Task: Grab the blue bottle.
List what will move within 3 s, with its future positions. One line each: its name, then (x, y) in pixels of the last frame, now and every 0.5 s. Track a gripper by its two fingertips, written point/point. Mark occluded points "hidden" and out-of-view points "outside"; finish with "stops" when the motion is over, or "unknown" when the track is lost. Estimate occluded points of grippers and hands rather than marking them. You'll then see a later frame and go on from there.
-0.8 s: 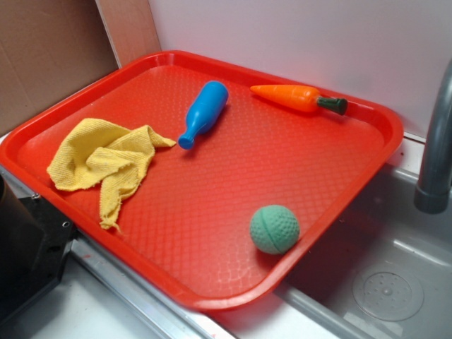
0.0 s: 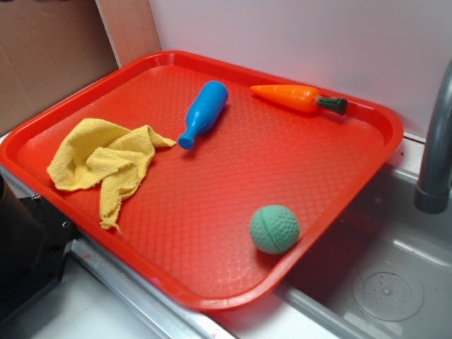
blue bottle: (205, 112) (205, 112) (205, 112) (205, 112) (206, 110) (201, 102) (182, 82)
robot's right gripper: (20, 2)/(68, 3) (79, 37)/(138, 26) (137, 81)/(192, 74) (176, 114)/(227, 110) (196, 124)/(239, 121) (196, 121)/(234, 121) (169, 72)/(205, 77)

